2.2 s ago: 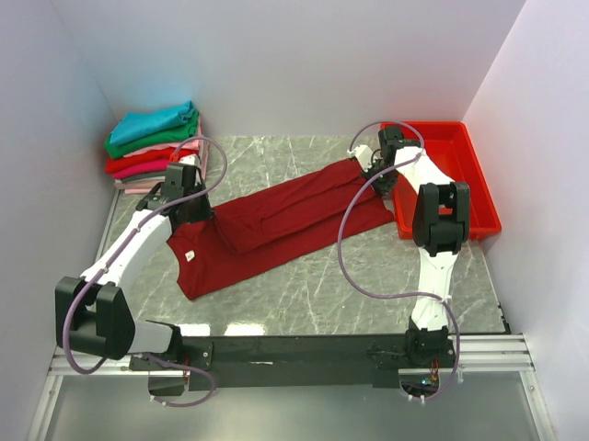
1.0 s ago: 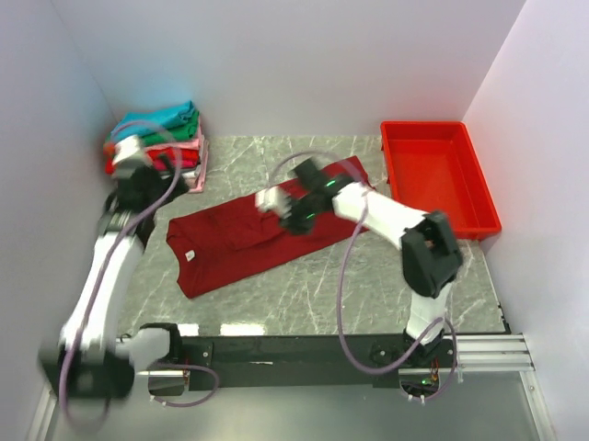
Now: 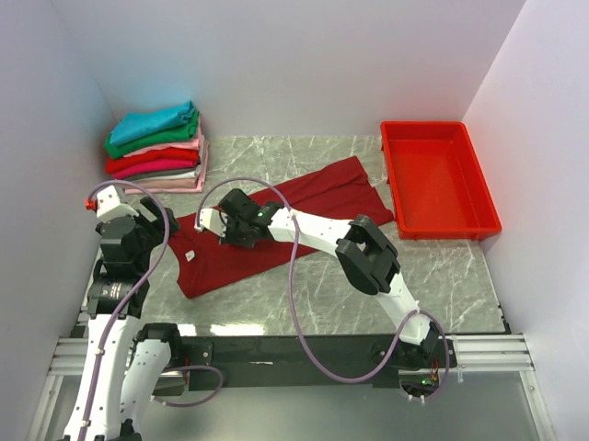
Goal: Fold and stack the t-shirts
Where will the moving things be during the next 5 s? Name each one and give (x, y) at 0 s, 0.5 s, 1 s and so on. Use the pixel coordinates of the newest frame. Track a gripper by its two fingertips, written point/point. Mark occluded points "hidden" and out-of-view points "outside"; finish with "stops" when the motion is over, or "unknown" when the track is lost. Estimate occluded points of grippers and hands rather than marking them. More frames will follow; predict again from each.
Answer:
dark red t-shirt: (276, 228) (276, 228) (276, 228) (276, 228) (276, 228) (276, 229) (279, 240) (279, 247) stops
robot's left gripper: (141, 225)/(169, 209) (141, 225)/(168, 209) (169, 233)/(191, 217) (188, 273)/(202, 250) (183, 269)/(196, 246) (182, 271)/(196, 248) (183, 270)/(197, 247) (183, 254)/(201, 235) (179, 246)/(199, 231) stops
robot's right gripper: (238, 240)/(238, 240) (256, 216)/(256, 215) (268, 210)/(279, 192) (331, 256)/(328, 233) (349, 242)/(347, 225) (351, 234)/(351, 234) (346, 274)/(346, 274) (328, 274)/(327, 259) (257, 211)/(267, 205) (256, 210)/(266, 205) (262, 216)/(262, 216)

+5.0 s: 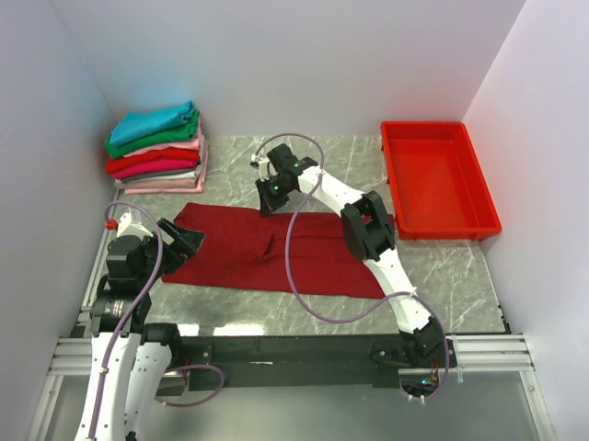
dark red t-shirt: (280, 251) (305, 225) (312, 220) (313, 219) (306, 215) (300, 212) (300, 213) (296, 232) stops
robot's left gripper: (184, 248)/(202, 233) (190, 247)/(207, 231) (222, 237)/(238, 223) (235, 206)/(239, 203) (224, 187)/(225, 186) (208, 164)/(227, 157) (173, 197)/(197, 189) (188, 213)/(211, 211) (257, 249)/(272, 258) (302, 314)/(315, 335) (313, 311)/(323, 329)
robot's right gripper: (263, 216)/(263, 216) (310, 191)/(310, 191) (320, 179)/(335, 175) (325, 194)/(337, 182) (347, 269)/(349, 243) (335, 298)/(335, 274) (330, 291)/(330, 291) (289, 319)/(287, 308) (374, 288)/(372, 267) (391, 303)/(382, 286) (390, 304)/(381, 287)

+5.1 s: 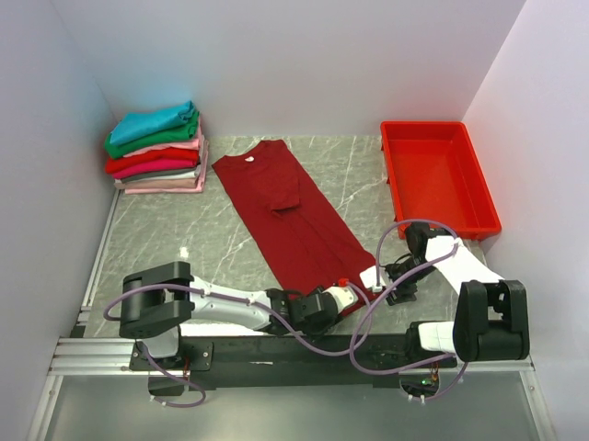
dark red t-shirt: (296, 232) (296, 232) (297, 234) (293, 225) (286, 212) (282, 207) stops
robot's left gripper: (314, 313)/(323, 327) (316, 316)/(318, 320) (317, 320)/(320, 323) (306, 319)/(307, 320) (275, 251)/(276, 252) (256, 218)/(257, 218) (243, 213)/(256, 213) (242, 193)/(268, 202) (269, 263)/(283, 281) (272, 258)/(281, 267) (274, 262)/(277, 266)
robot's right gripper: (390, 304)/(381, 288) (389, 301)/(381, 286) (386, 297)/(380, 286) (378, 278)/(378, 278) (340, 215)/(340, 215) (316, 184)/(316, 184) (309, 181)/(313, 168) (337, 197)/(337, 176) (352, 240)/(344, 218) (347, 250)/(339, 230) (337, 238)/(331, 223)

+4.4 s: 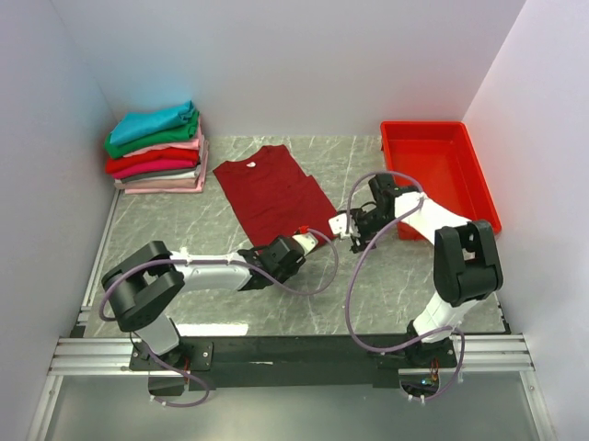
dark red t-shirt: (280, 204) (280, 204) (283, 212) (290, 226) (300, 238) (296, 216) (292, 201) stops
robot's left gripper: (271, 257)/(282, 269) (273, 261)/(278, 266) (273, 267)/(273, 267) (283, 292)/(283, 292) (277, 280)/(277, 280) (254, 204)/(254, 204) (249, 182)/(249, 182) (240, 178)/(252, 183) (226, 175)/(254, 172) (241, 221)/(264, 210) (262, 197)/(263, 197)
robot's right gripper: (350, 250)/(341, 229) (339, 241)/(333, 225) (330, 230)/(330, 230) (351, 265)/(351, 265) (348, 254)/(348, 254) (315, 185)/(315, 185) (310, 164)/(310, 164) (309, 167)/(319, 157) (329, 183)/(339, 170) (336, 229)/(345, 215) (342, 224)/(350, 211)

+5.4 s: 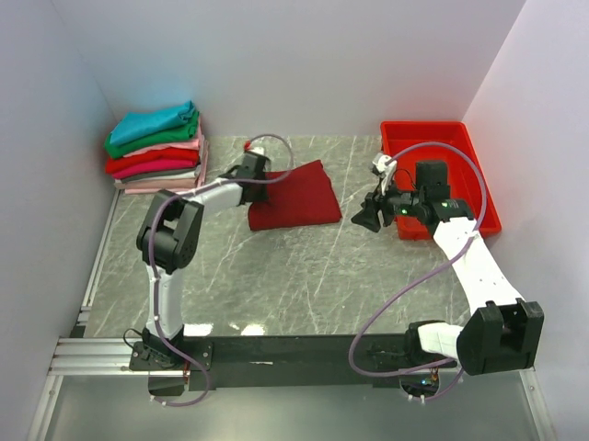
dark red t-shirt: (294, 198) (270, 197) (246, 174) (211, 131) (190, 92) (170, 79) (161, 74) (156, 72) (152, 86) (148, 104) (147, 115)
robot's left gripper: (260, 196)/(260, 196) (237, 187)/(237, 187) (224, 151)/(224, 151) (206, 112)/(206, 112) (186, 70)/(186, 70) (161, 54)/(161, 54) (150, 44)/(150, 44) (139, 43)/(139, 43) (126, 60)/(126, 60) (104, 90)/(127, 83) (85, 71)/(113, 52)

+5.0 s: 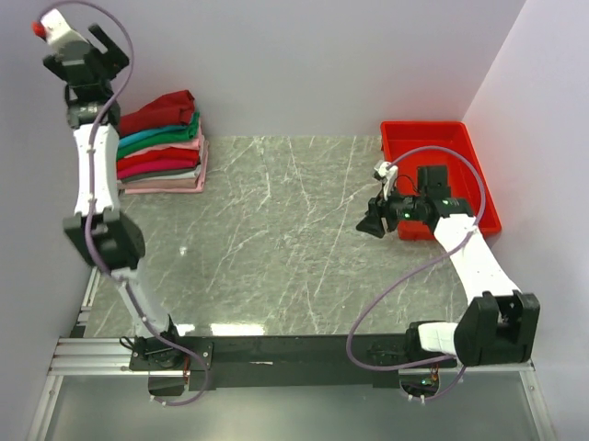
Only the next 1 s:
robot's left gripper: (84, 66)/(113, 46) (132, 169)/(162, 159) (147, 212)/(179, 206)
robot's right gripper: (357, 226)/(365, 214) (400, 194)/(430, 187) (428, 200)/(460, 209)

